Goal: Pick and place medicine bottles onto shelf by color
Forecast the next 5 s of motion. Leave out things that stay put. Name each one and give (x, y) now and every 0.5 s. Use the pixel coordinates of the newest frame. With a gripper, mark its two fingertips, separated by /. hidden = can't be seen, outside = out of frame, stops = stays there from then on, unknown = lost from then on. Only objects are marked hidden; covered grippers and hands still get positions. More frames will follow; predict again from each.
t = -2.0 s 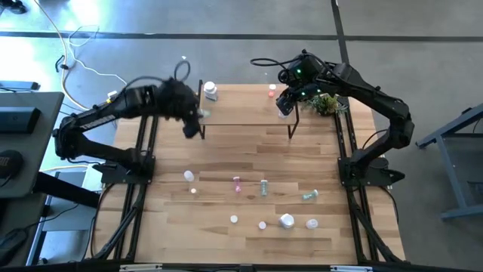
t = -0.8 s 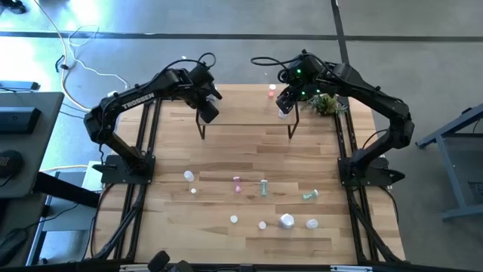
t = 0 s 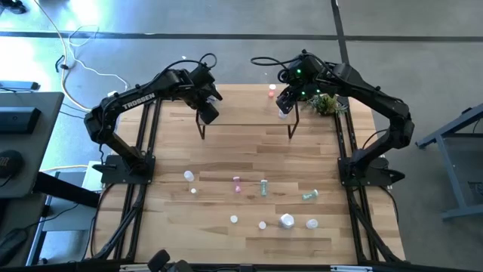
robot's left gripper: (206, 106)/(210, 111) (205, 104)/(211, 111) (203, 103)/(209, 110) (206, 120)/(210, 128) (204, 143)/(206, 151) (204, 151)/(205, 161) (203, 156)/(204, 166) stops
robot's right gripper: (278, 98)/(284, 91) (278, 100)/(284, 94) (283, 112)/(289, 106) (284, 129)/(290, 123) (293, 153)/(301, 146) (295, 188)/(303, 182) (287, 205)/(296, 199) (283, 221)/(292, 216) (278, 226)/(287, 221) (283, 223)/(293, 218) (284, 223)/(295, 218)

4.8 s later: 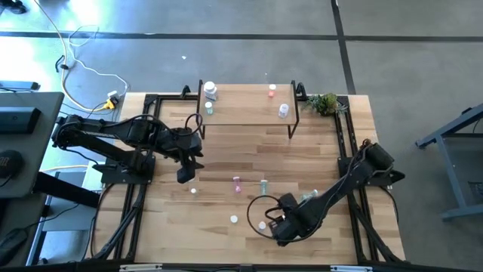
large white bottle: hidden hidden hidden (269, 162) (272, 136) (277, 96) (286, 83) (290, 82) (288, 88) stops
robot's left gripper: (203, 157)/(204, 167) (203, 157)/(204, 167) (203, 154)/(204, 164) (203, 142)/(206, 151) (202, 133)/(206, 141) (200, 127)/(205, 134) stops
robot's right gripper: (283, 222)/(294, 217) (287, 223)/(294, 219) (283, 217)/(290, 213) (272, 184)/(279, 180) (273, 133)/(278, 129) (281, 98)/(285, 93) (290, 81)/(295, 76) (293, 86)/(297, 80) (290, 92)/(292, 85) stops

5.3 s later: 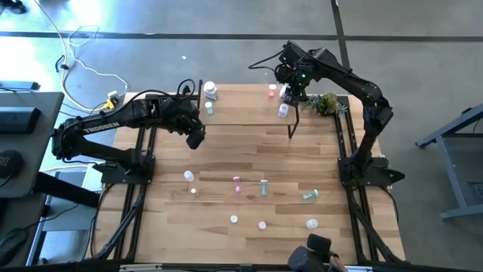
plain white bottle: (189, 176) (189, 176) (189, 176) (189, 176) hidden hidden hidden hidden hidden (217, 146) (210, 88)
robot's left gripper: (200, 126)/(205, 133) (200, 126)/(205, 133) (198, 132)/(203, 139) (191, 150)/(195, 157) (182, 164)/(188, 171) (182, 167)/(188, 174) (185, 170)/(191, 177) (186, 172)/(191, 178) (189, 174)/(192, 179) (212, 140)/(215, 146) (208, 75)/(212, 80)
robot's right gripper: (288, 95)/(291, 88) (288, 91)/(291, 81) (287, 82)/(291, 73) (287, 84)/(293, 75) (283, 85)/(289, 77) (283, 85)/(289, 77) (283, 85)/(289, 77) (283, 85)/(289, 77) (283, 85)/(289, 77) (283, 85)/(289, 77) (279, 81)/(286, 73)

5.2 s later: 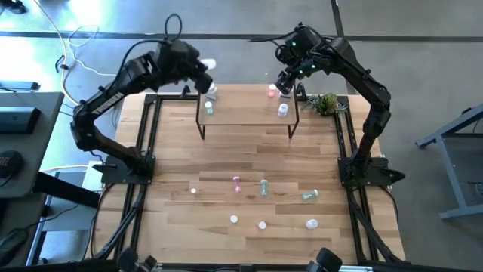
plain white bottle: (208, 64) (220, 69) (228, 85) hidden hidden hidden (224, 104) stops
robot's left gripper: (201, 63)/(207, 68) (214, 66)/(219, 71) (221, 90)/(225, 95) (218, 95)/(221, 100) (220, 101)/(224, 105) (220, 100)/(224, 106) (219, 97)/(224, 105) (215, 106)/(219, 115) (207, 134)/(210, 143) (203, 152)/(205, 161) (205, 162)/(206, 171)
robot's right gripper: (278, 80)/(285, 72) (278, 80)/(284, 72) (278, 80)/(284, 72) (277, 79)/(284, 71) (277, 79)/(284, 71) (277, 79)/(284, 71) (279, 89)/(285, 81) (275, 112)/(280, 103) (273, 141)/(279, 131) (270, 167)/(276, 159) (268, 180)/(277, 175)

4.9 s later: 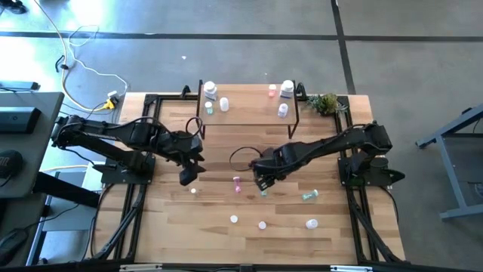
green bottle with white cap: (264, 187) (264, 187) (265, 188) (266, 189) hidden (246, 128) (245, 115) (241, 104) (238, 108) stops
robot's right gripper: (268, 179)/(277, 174) (262, 181)/(272, 179) (260, 184)/(269, 182) (263, 184)/(267, 183) (257, 176)/(260, 175) (244, 141)/(248, 139) (245, 104)/(249, 102) (238, 99)/(241, 97) (234, 106)/(238, 103) stops

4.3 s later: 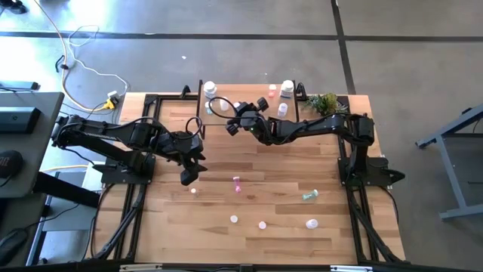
small clear vial with white cap: (194, 192) (194, 192) (194, 192) (194, 192) (194, 192) (194, 192) (194, 192) (194, 192) (194, 192) (197, 190) (211, 163)
robot's left gripper: (205, 160)/(207, 169) (205, 160)/(207, 169) (205, 160)/(207, 169) (205, 160)/(206, 170) (195, 171)/(196, 182) (190, 185)/(191, 195) (191, 185)/(192, 195) (194, 186)/(196, 196) (195, 187)/(196, 193) (196, 189)/(197, 193) (215, 165)/(216, 169)
robot's right gripper: (234, 107)/(239, 103) (233, 109)/(240, 104) (234, 108)/(240, 103) (232, 105)/(239, 100) (235, 109)/(242, 103) (240, 120)/(247, 113) (240, 122)/(248, 116) (240, 122)/(248, 115) (241, 123)/(248, 116) (241, 123)/(248, 116) (248, 105)/(257, 99)

